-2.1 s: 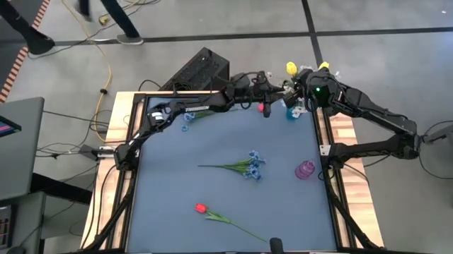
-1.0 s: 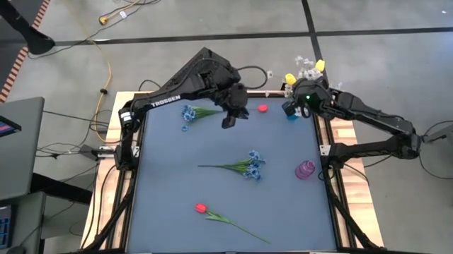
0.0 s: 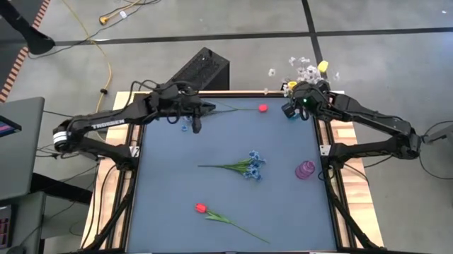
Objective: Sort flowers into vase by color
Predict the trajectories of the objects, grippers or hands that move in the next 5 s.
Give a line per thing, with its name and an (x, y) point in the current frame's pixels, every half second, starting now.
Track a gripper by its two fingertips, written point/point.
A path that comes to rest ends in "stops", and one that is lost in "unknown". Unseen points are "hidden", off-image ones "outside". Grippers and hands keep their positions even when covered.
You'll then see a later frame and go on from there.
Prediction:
spreading blue flower bunch: (242, 167) (242, 167) (242, 167) (242, 167) (242, 167) (242, 167) (242, 167) (242, 167) (239, 145) (237, 125) (237, 125)
robot's left gripper: (215, 107)/(215, 107) (214, 112)/(214, 112) (214, 119)/(214, 119) (210, 139)/(210, 139) (205, 157)/(205, 157) (220, 160)/(220, 166) (220, 162)/(220, 168) (219, 166)/(219, 167) (218, 156)/(218, 156) (221, 135)/(221, 135) (227, 154)/(227, 154)
robot's right gripper: (293, 92)/(295, 91) (297, 93)/(302, 89) (288, 106)/(296, 99) (280, 128)/(282, 119) (278, 180)/(275, 166) (276, 193)/(278, 180) (268, 187)/(273, 175) (266, 186)/(271, 174) (274, 192)/(276, 180) (263, 176)/(265, 163) (235, 154)/(238, 140)

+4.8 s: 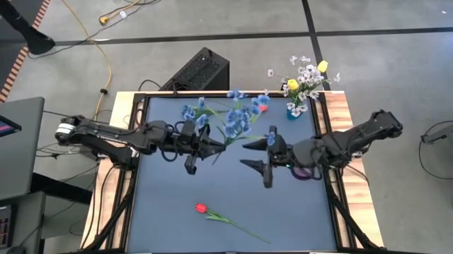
spreading blue flower bunch: (236, 123) (238, 128) (239, 128) (254, 132) (274, 135) (307, 131) (309, 132) (307, 138) (308, 144) (310, 151) (311, 158)
robot's left gripper: (226, 148)/(226, 148) (228, 155)/(228, 155) (228, 154)/(228, 155) (228, 148)/(227, 154) (219, 137)/(221, 146) (219, 132)/(221, 140) (218, 130)/(221, 137) (217, 129)/(220, 136) (217, 129)/(220, 135) (216, 130)/(220, 136) (215, 132)/(219, 140)
robot's right gripper: (241, 161)/(243, 147) (232, 154)/(233, 140) (230, 145)/(231, 134) (234, 144)/(234, 142) (277, 150)/(278, 149) (309, 143)/(309, 142) (310, 144)/(311, 143) (309, 146)/(309, 145) (310, 158)/(310, 157) (313, 168)/(314, 159) (334, 182)/(335, 173)

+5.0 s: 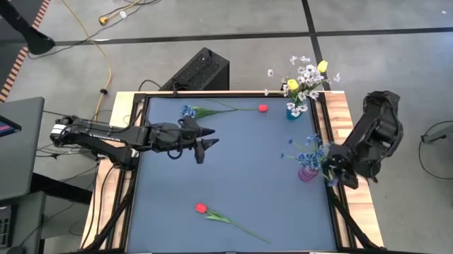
dense blue flower bunch: (200, 114) (200, 114) (200, 114) (199, 116) (199, 122) (201, 143) (200, 144) (198, 150) (197, 152) (206, 160) (200, 154)
robot's left gripper: (215, 132)/(219, 140) (209, 132)/(212, 140) (208, 108)/(211, 114) (206, 108)/(209, 115) (200, 118)/(200, 121) (206, 146)/(206, 146) (207, 144)/(207, 144) (206, 151)/(206, 152) (205, 152)/(205, 152) (207, 149)/(206, 155) (206, 129)/(204, 137)
robot's right gripper: (334, 182)/(335, 173) (341, 203)/(344, 197) (315, 223)/(314, 221) (287, 189)/(282, 184) (280, 181)/(274, 175) (268, 161)/(264, 148) (247, 149)/(245, 135) (236, 143)/(234, 133) (231, 143)/(230, 141) (240, 151)/(239, 151) (247, 177)/(246, 176)

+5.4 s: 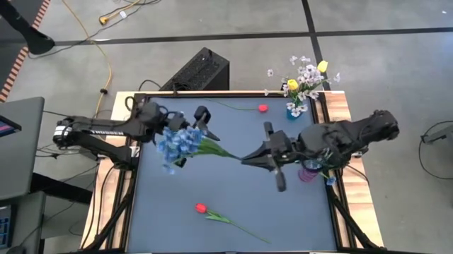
dense blue flower bunch: (191, 146) (178, 134) (176, 128) (194, 121) (223, 127) (253, 132) (282, 138) (285, 143) (288, 148) (287, 142) (285, 128)
robot's left gripper: (219, 141)/(214, 151) (215, 140)/(210, 152) (211, 137)/(208, 143) (217, 132)/(217, 132) (243, 135)/(243, 136) (270, 131)/(270, 132) (297, 148)/(297, 148) (302, 152)/(302, 153) (303, 151)/(303, 152) (303, 154)/(303, 155) (297, 139)/(297, 139)
robot's right gripper: (242, 161)/(242, 160) (225, 156)/(225, 156) (225, 158)/(225, 155) (252, 170)/(250, 158) (291, 204)/(291, 196) (300, 207)/(301, 202) (299, 209)/(300, 205) (299, 209)/(300, 205) (296, 206)/(297, 202) (292, 195)/(293, 190) (301, 174)/(301, 169)

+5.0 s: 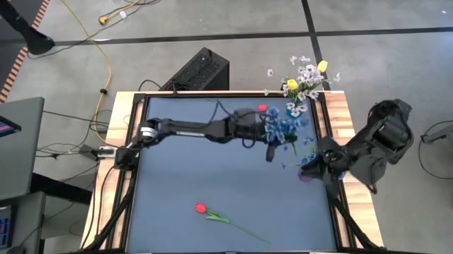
dense blue flower bunch: (285, 128) (275, 116) (277, 117) (277, 117) (277, 116) (290, 117) (303, 117) (319, 146) (334, 164) (332, 168) (321, 170)
robot's left gripper: (297, 139)/(297, 139) (289, 124)/(289, 125) (289, 129)/(289, 129) (290, 129)/(290, 129) (290, 128)/(290, 128) (290, 127)/(290, 129) (275, 137)/(273, 142) (265, 147)/(264, 154) (262, 151)/(262, 157) (261, 154)/(262, 161) (258, 159)/(259, 166)
robot's right gripper: (301, 174)/(301, 169) (293, 143)/(295, 137) (283, 140)/(286, 126) (275, 141)/(280, 127) (280, 139)/(283, 128) (282, 132)/(282, 131) (303, 135)/(303, 134) (315, 156)/(315, 155) (324, 172)/(323, 171) (321, 171)/(321, 169) (314, 173)/(314, 171)

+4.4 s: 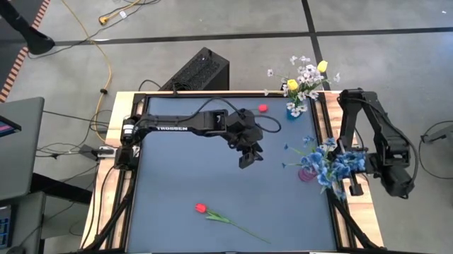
spreading blue flower bunch: (313, 160) (313, 159) (313, 158) (315, 157) (318, 155) stops
dense blue flower bunch: (334, 168) (323, 170) (313, 171) (308, 170) (300, 167) (298, 161) (299, 159) stops
robot's left gripper: (262, 152)/(262, 159) (258, 159)/(259, 166) (258, 159)/(259, 166) (256, 162)/(257, 168) (256, 162)/(257, 169) (255, 163)/(256, 170) (264, 169)/(264, 176) (297, 166)/(297, 173) (306, 159)/(306, 167) (307, 159)/(307, 173) (302, 173)/(302, 186)
robot's right gripper: (323, 170)/(322, 169) (315, 173)/(315, 172) (310, 171)/(310, 169) (306, 171)/(306, 169) (304, 169)/(304, 168) (305, 164)/(305, 163) stops

